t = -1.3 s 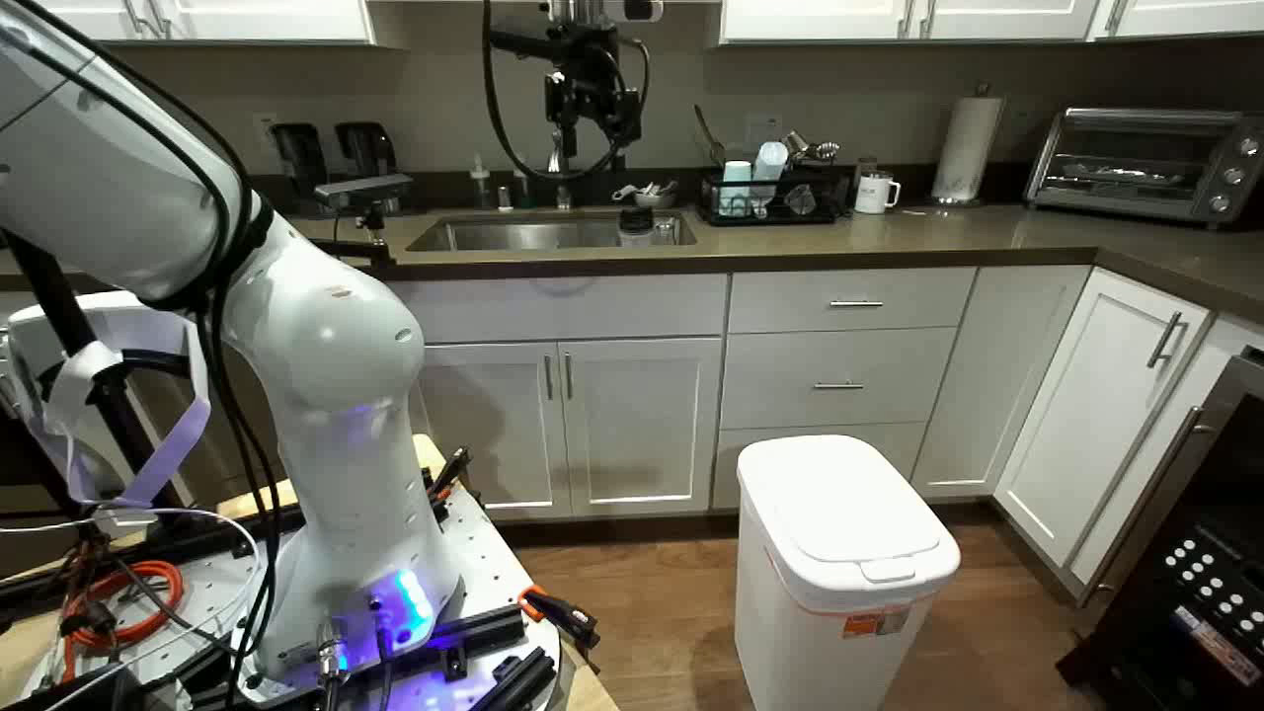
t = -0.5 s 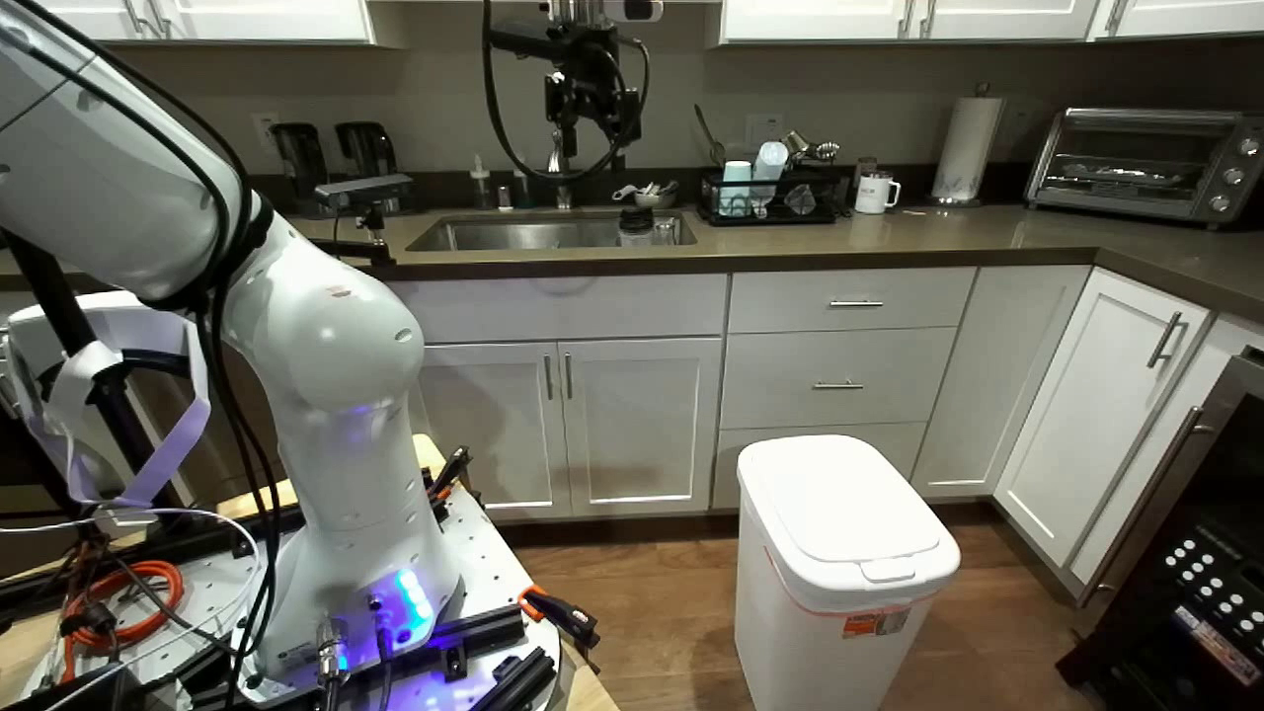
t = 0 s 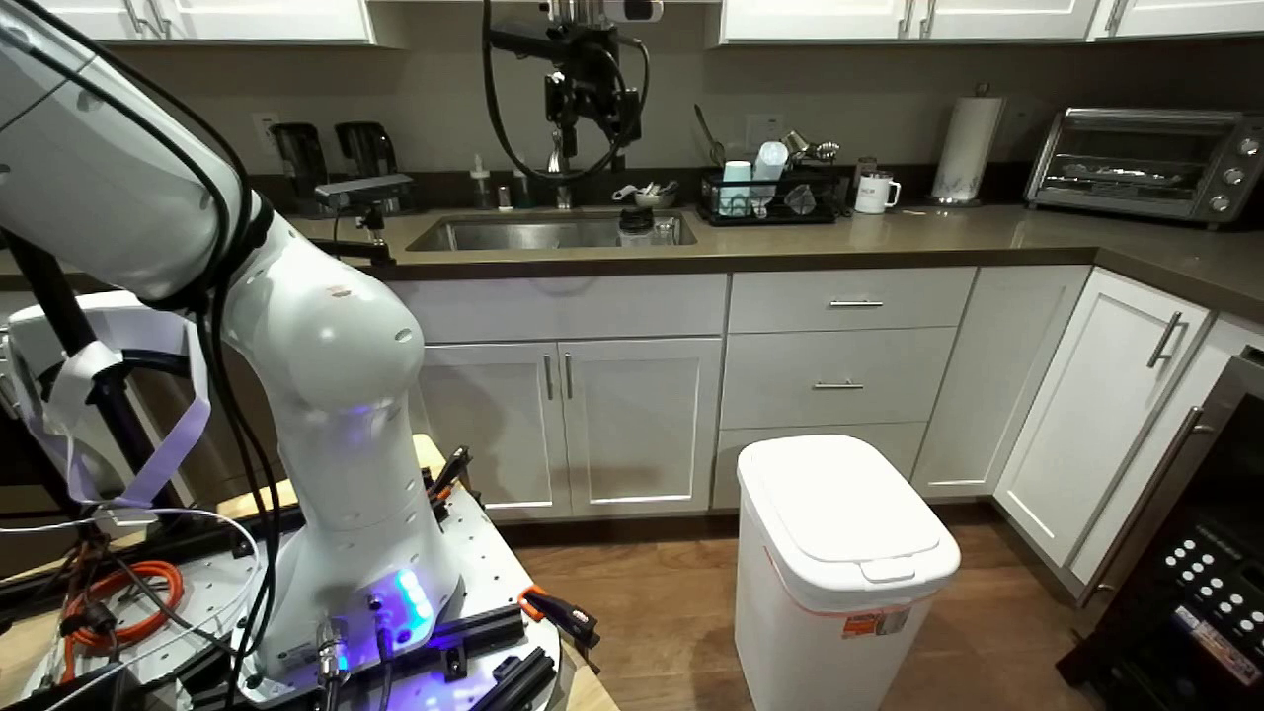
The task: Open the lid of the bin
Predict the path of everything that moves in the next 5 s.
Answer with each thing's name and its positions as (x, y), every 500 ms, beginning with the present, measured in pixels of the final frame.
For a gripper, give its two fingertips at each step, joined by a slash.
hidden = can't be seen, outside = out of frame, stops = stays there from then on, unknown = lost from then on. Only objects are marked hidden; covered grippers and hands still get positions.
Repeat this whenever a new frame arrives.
gripper: (616, 172)/(573, 157) (644, 237)/(602, 222) (725, 329)/(682, 319) (822, 382)/(783, 375) (850, 402)/(819, 395) (858, 405)/(838, 395) (889, 426)/(882, 415) (892, 450)/(890, 437) (873, 467)/(868, 447) (886, 500)/(868, 464) (887, 509)/(868, 471)

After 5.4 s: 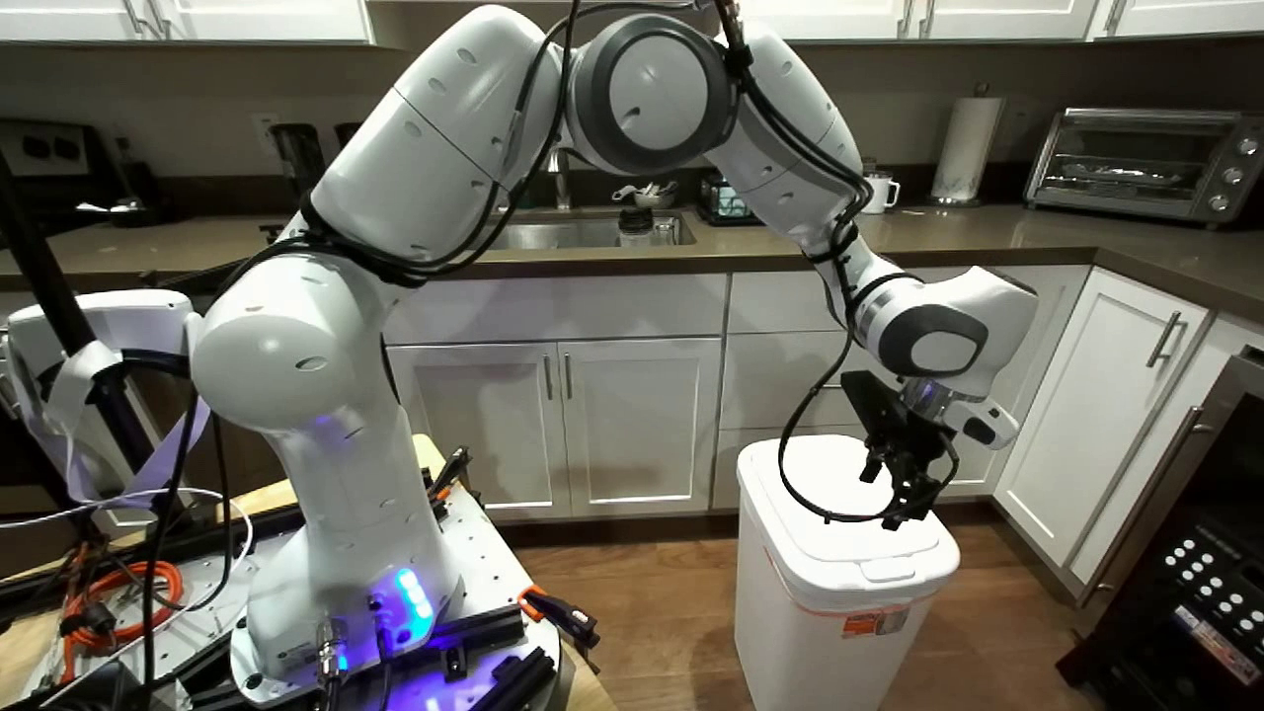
white bin lid: (839, 498) (839, 498) (839, 498) (839, 498) (839, 498) (839, 498) (839, 498) (839, 498) (839, 498) (841, 491) (826, 443)
gripper: (887, 527)/(866, 484) (864, 534)/(841, 485) (882, 561)/(844, 513) (903, 580)/(862, 542) (924, 587)/(881, 549) (933, 591)/(909, 568) (922, 586)/(914, 576) (912, 581)/(906, 575) (891, 580)/(889, 577) (885, 575)/(882, 572) (893, 580)/(892, 579)

